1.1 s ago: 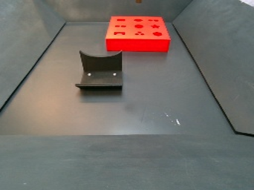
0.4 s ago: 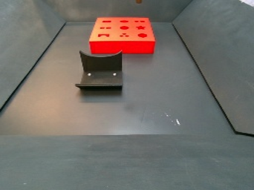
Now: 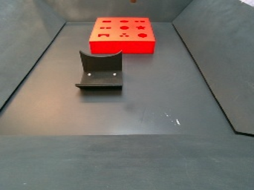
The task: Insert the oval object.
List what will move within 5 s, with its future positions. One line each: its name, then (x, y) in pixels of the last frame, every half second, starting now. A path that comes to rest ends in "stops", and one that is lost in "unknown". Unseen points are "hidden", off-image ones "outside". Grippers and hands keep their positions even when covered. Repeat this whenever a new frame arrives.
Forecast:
brown oval peg: (133, 1) (131, 2) (127, 3) (128, 4) (128, 6) (128, 6) (125, 6) (123, 6) (122, 8) stops

